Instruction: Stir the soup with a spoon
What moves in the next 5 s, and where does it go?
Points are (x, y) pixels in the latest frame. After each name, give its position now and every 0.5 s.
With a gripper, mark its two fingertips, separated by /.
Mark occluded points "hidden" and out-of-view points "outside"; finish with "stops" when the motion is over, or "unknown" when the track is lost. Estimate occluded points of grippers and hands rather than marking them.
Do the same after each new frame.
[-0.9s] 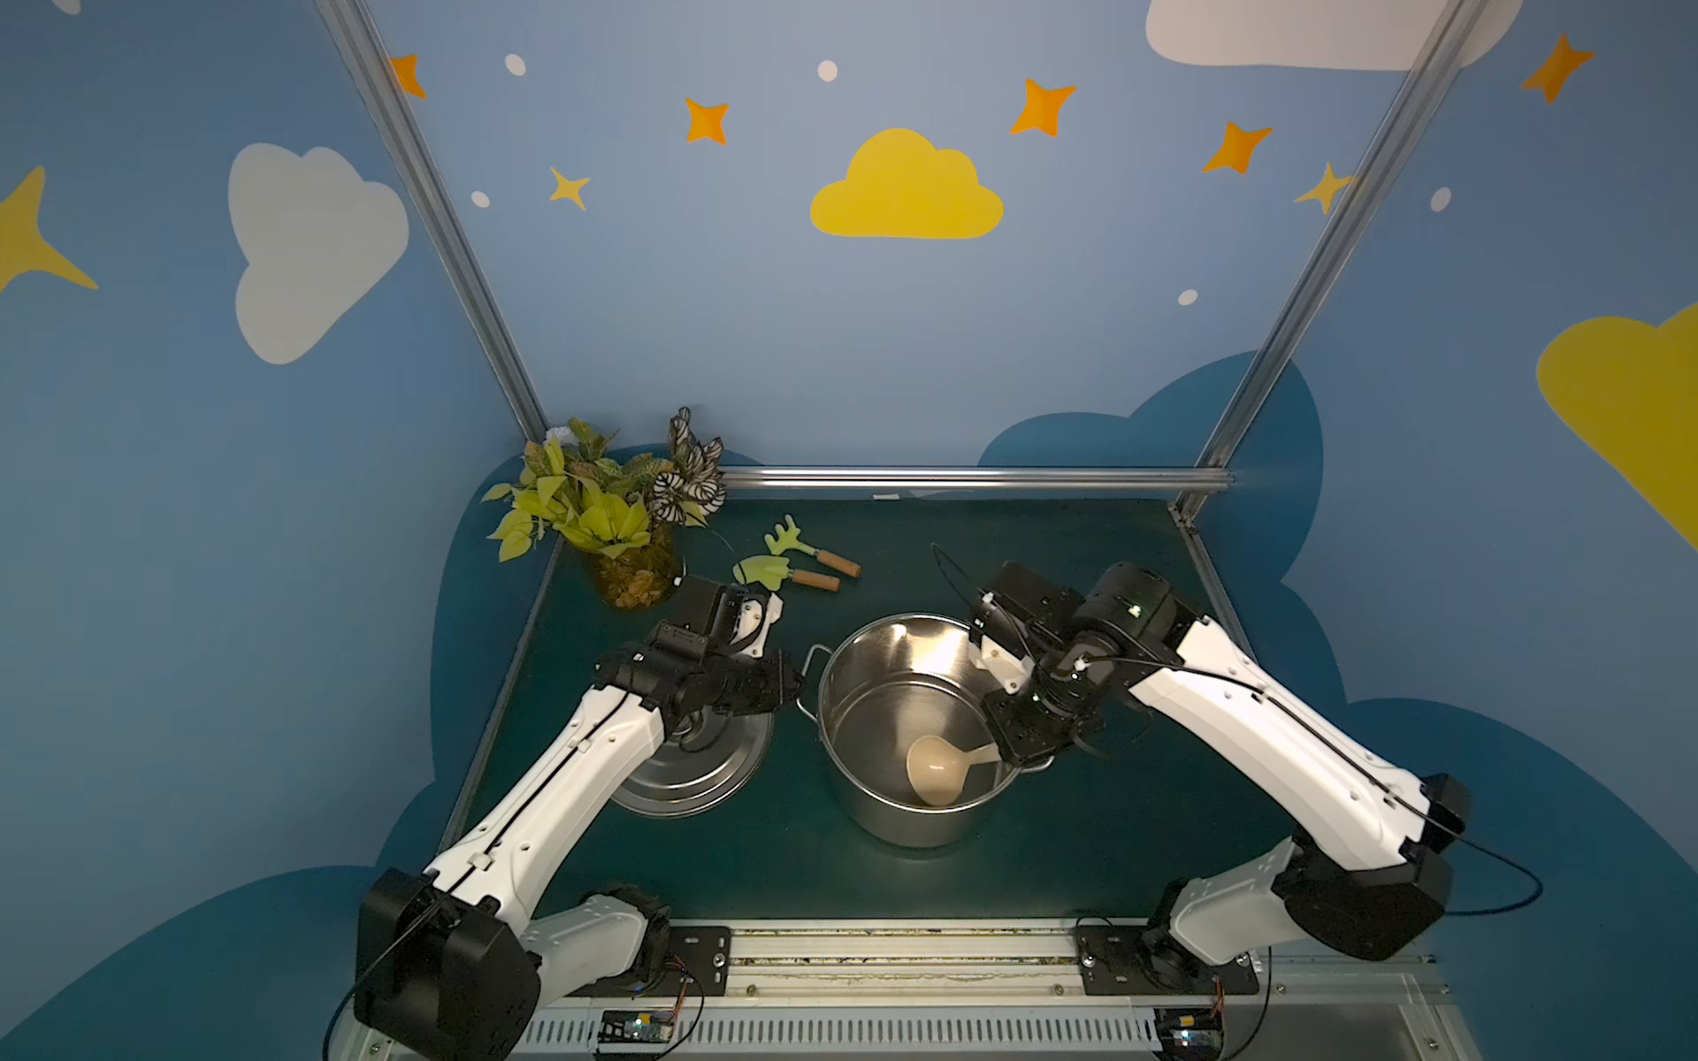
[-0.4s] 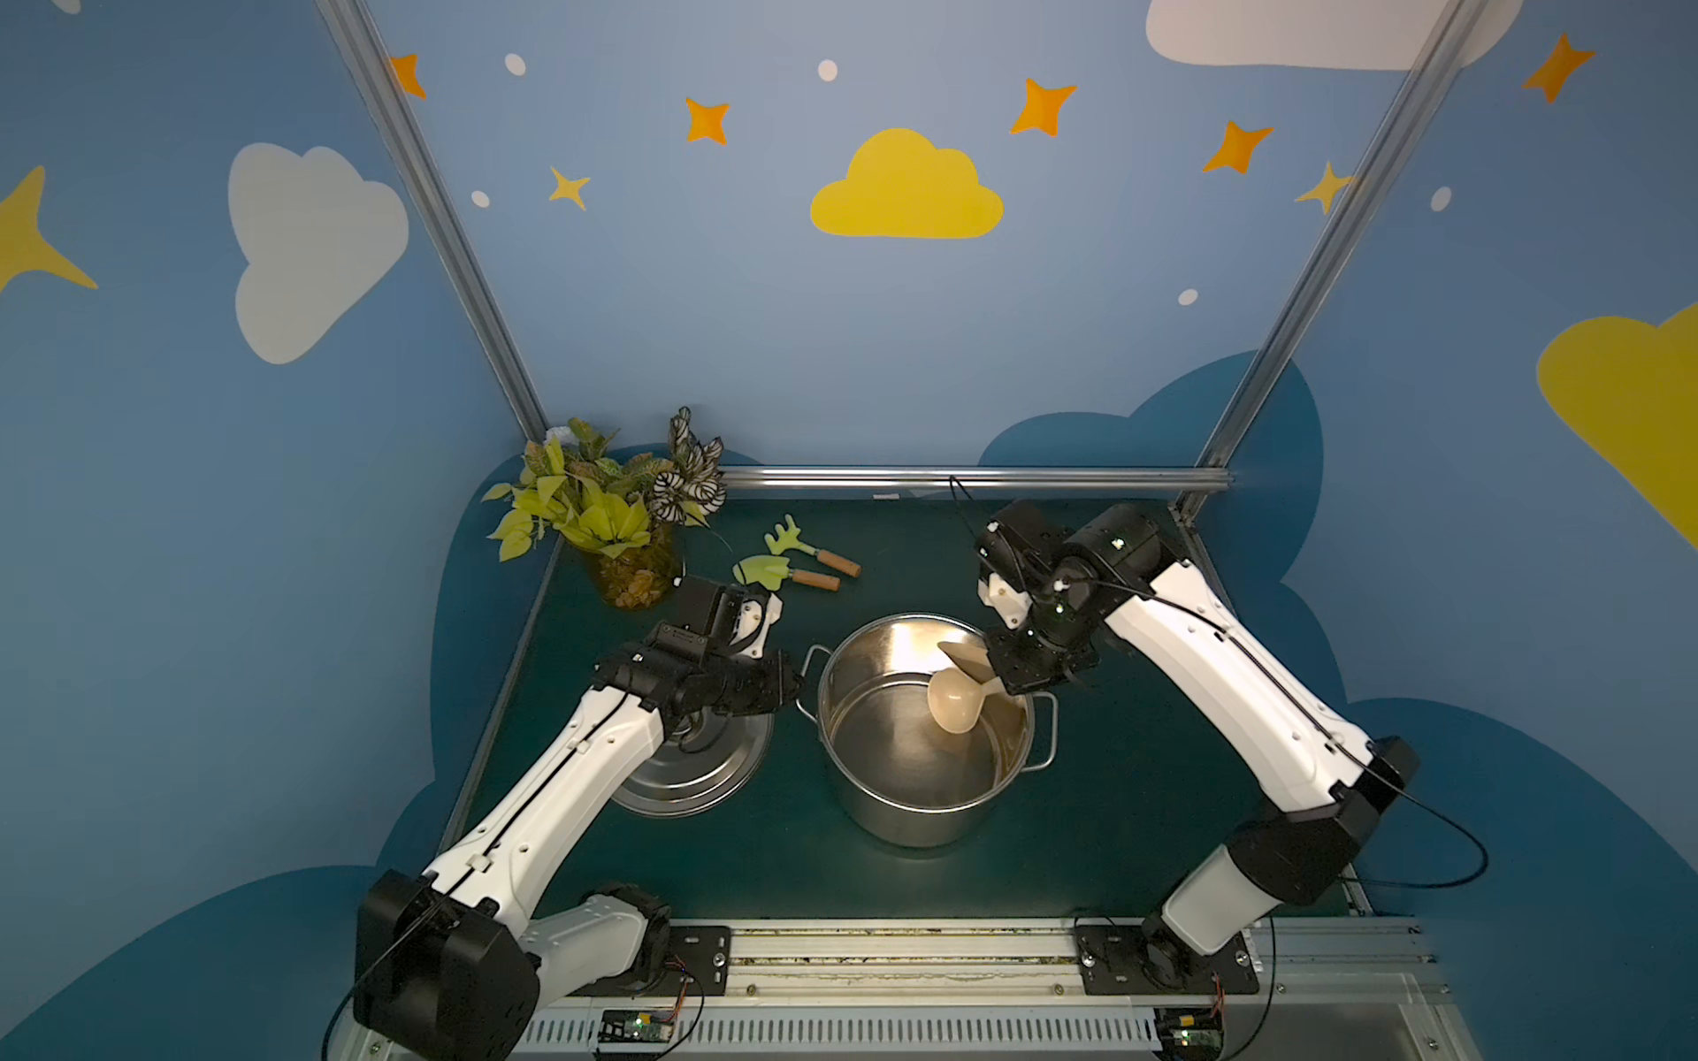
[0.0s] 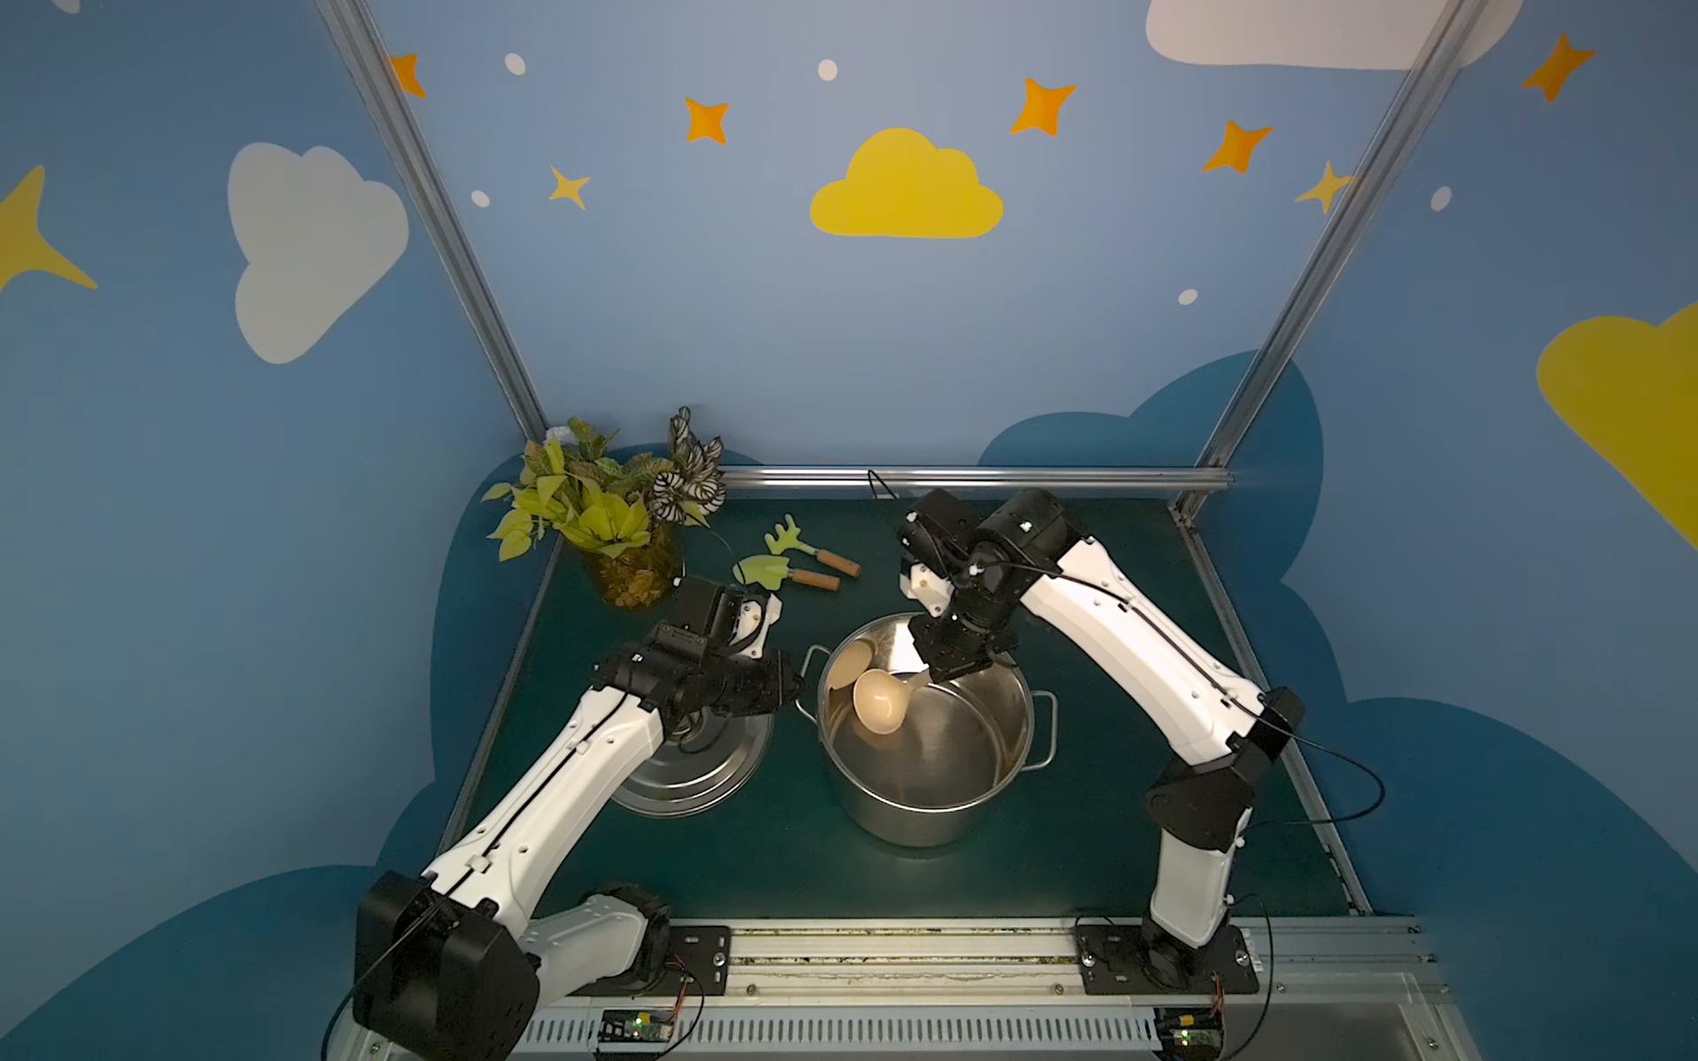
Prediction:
beige ladle spoon: (891, 695) (886, 761) (948, 757) (960, 752) (992, 653) (1046, 631) (1061, 655) (1067, 689) stops
left gripper: (801, 679)/(799, 695) (801, 679)/(799, 695) (801, 679)/(799, 695) (808, 677)/(805, 695) (826, 659)/(821, 682) (810, 661)/(805, 689) (804, 669)/(799, 696) (792, 661)/(787, 692) (749, 660)/(751, 694) (723, 664)/(727, 699) (740, 668)/(740, 703)
right gripper: (926, 682)/(918, 671) (926, 753)/(918, 740) (997, 751)/(991, 738) (1034, 753)/(1033, 737) (1083, 694)/(1085, 678) (1105, 677)/(1114, 665) (1105, 708)/(1116, 697) (1117, 727)/(1142, 716) (1138, 708)/(1167, 690) (1104, 690)/(1130, 675) (1093, 684)/(1117, 668)

